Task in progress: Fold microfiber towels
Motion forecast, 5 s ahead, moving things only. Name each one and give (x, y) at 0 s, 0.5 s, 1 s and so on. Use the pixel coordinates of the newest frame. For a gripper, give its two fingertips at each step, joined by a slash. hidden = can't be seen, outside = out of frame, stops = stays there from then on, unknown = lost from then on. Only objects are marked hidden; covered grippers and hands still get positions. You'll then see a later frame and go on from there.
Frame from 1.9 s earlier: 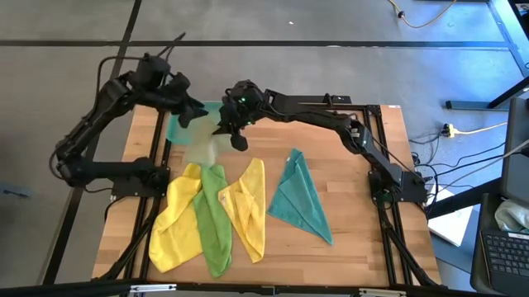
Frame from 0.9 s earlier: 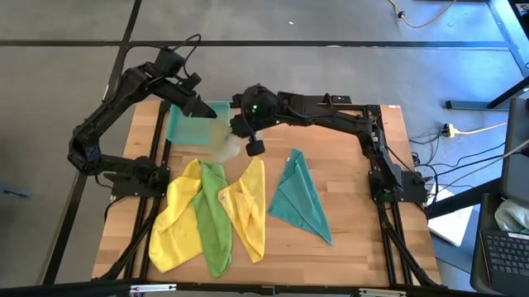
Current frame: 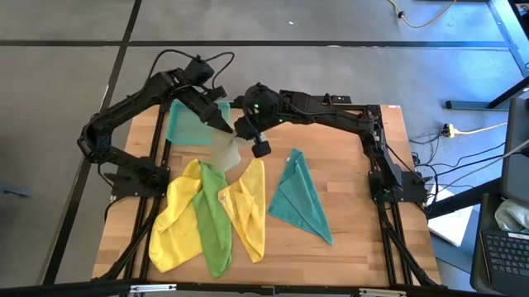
pale green towel: (227, 148) (237, 147) (240, 144) (242, 140) (239, 138) (240, 135) (235, 129) (230, 123) (224, 120) (216, 122) (208, 122)
robot's left gripper: (232, 133)/(232, 133) (234, 137)/(235, 140) (235, 133)/(237, 139) (233, 132)/(237, 142) (231, 132)/(234, 139) (232, 128)/(236, 134) (227, 118)/(228, 118) (224, 117)/(224, 117) (204, 107)/(204, 107) (203, 109)/(203, 109) (193, 101)/(193, 101)
robot's right gripper: (233, 135)/(233, 134) (236, 132)/(236, 131) (237, 131)/(237, 131) (238, 130)/(237, 129) (239, 126)/(239, 125) (242, 123)/(241, 122) (245, 120)/(245, 119) (245, 118)/(245, 117) (245, 117)/(244, 110) (245, 117)/(245, 110) (247, 120)/(247, 113)

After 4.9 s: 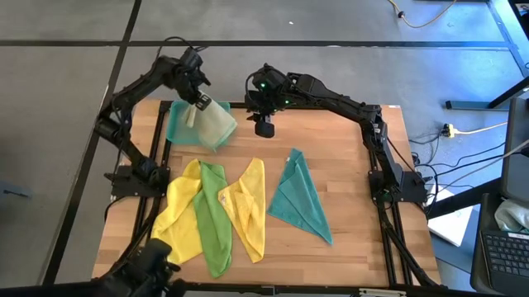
pale green towel: (211, 123) (202, 118) (198, 115) (199, 115) (199, 114) (199, 114) (199, 114) (198, 115) (198, 114) (200, 113) (204, 114)
robot's left gripper: (196, 102)/(196, 102) (186, 100)/(186, 100) (182, 99)/(183, 99) (186, 100)/(191, 103) (187, 98)/(193, 103) (187, 89)/(195, 94) (189, 96)/(195, 103) (195, 120)/(199, 123) (196, 126)/(197, 128) (195, 133)/(195, 134) (208, 140)/(208, 140)
robot's right gripper: (247, 120)/(247, 113) (247, 120)/(247, 114) (246, 120)/(246, 113) (238, 123)/(238, 116) (233, 131)/(233, 125) (228, 131)/(229, 124) (223, 133)/(225, 127) (224, 148)/(225, 144) (228, 154)/(229, 149) (230, 157)/(231, 152) (231, 157)/(232, 153)

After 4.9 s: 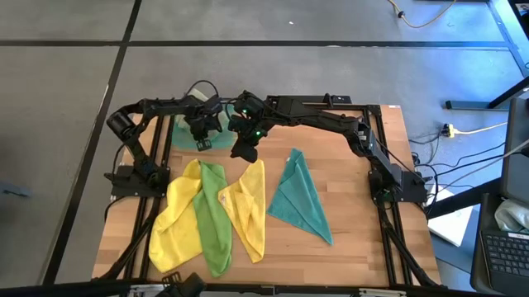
pale green towel: (203, 113) (212, 116) (212, 116) (212, 117) (211, 118) (211, 122) (212, 126) stops
teal plastic basket: (203, 126) (215, 129) stops
robot's left gripper: (202, 140)/(202, 140) (220, 139)/(220, 139) (209, 134)/(209, 134) (207, 136)/(207, 136) (213, 136)/(213, 136) (221, 141)/(221, 141) (234, 140)/(234, 140) (216, 107)/(216, 108) (197, 109)/(199, 112) (193, 114)/(195, 117) (200, 101)/(203, 103)
robot's right gripper: (231, 157)/(232, 153) (231, 157)/(232, 153) (242, 155)/(244, 149) (258, 145)/(259, 141) (248, 145)/(249, 141) (245, 147)/(246, 144) (245, 147)/(246, 143) (247, 149)/(248, 145) (247, 153)/(248, 150) (246, 154)/(247, 151) (247, 147)/(248, 144)

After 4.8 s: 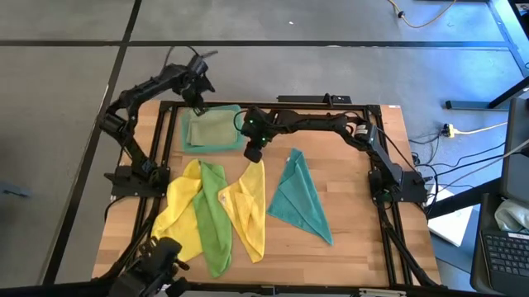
pale green towel: (212, 128) (212, 128) (212, 128) (208, 126) (203, 123) stops
teal plastic basket: (212, 129) (212, 129) (212, 129) (209, 127) (204, 124) (200, 123) stops
robot's left gripper: (195, 99)/(197, 103) (222, 116)/(224, 118) (258, 141)/(259, 144) (235, 145)/(237, 148) (211, 143)/(212, 146) (199, 136)/(200, 140) (193, 143)/(195, 146) (198, 132)/(200, 135) (212, 131)/(215, 134) (220, 138)/(222, 141) (221, 139)/(223, 142)
robot's right gripper: (246, 152)/(247, 149) (258, 138)/(260, 135) (281, 117)/(283, 113) (285, 119)/(287, 115) (285, 119)/(287, 115) (283, 117)/(285, 113) (282, 119)/(284, 115) (287, 147)/(289, 144) (293, 180)/(298, 173) (284, 194)/(288, 184) (286, 200)/(291, 190)

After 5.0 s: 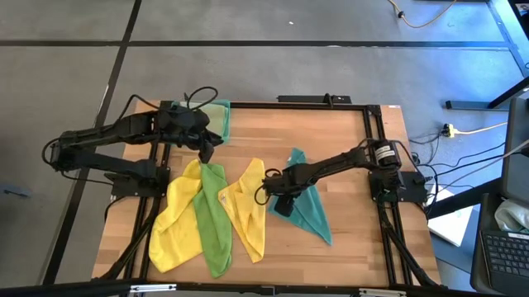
robot's left gripper: (221, 139)/(223, 142) (221, 141)/(223, 144) (220, 144)/(222, 147) (221, 145)/(222, 149) (221, 144)/(223, 148) (221, 148)/(223, 151) (234, 166)/(235, 169) (264, 186)/(264, 189) (277, 197)/(277, 200) (273, 201)/(273, 204) (272, 201)/(273, 204)
robot's right gripper: (286, 200)/(291, 190) (285, 192)/(288, 186) (287, 189)/(290, 184) (288, 186)/(288, 185) (284, 188)/(286, 185) (282, 191)/(286, 184) (283, 180)/(287, 173) (289, 188)/(294, 182) (283, 192)/(287, 185) stops

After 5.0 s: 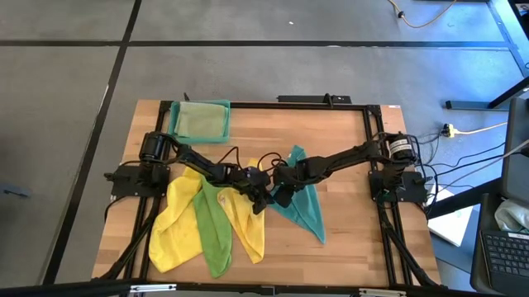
teal towel: (298, 196) (302, 197) (302, 197) (302, 197) (308, 193) (317, 195) stops
robot's left gripper: (272, 201)/(273, 204) (269, 204)/(270, 207) (268, 206)/(269, 209) (267, 207)/(268, 210) (266, 209)/(266, 212) (262, 211)/(262, 214) (260, 199)/(261, 201) (263, 189)/(265, 192) (266, 178)/(267, 180) (262, 183)/(263, 186) (261, 187)/(263, 190)
robot's right gripper: (283, 192)/(287, 186) (290, 190)/(291, 187) (293, 189)/(294, 186) (304, 184)/(304, 184) (340, 177)/(340, 177) (363, 187)/(363, 187) (352, 180)/(357, 176) (333, 200)/(335, 190) (335, 253)/(331, 242) (332, 254)/(329, 243) (334, 246)/(333, 236)

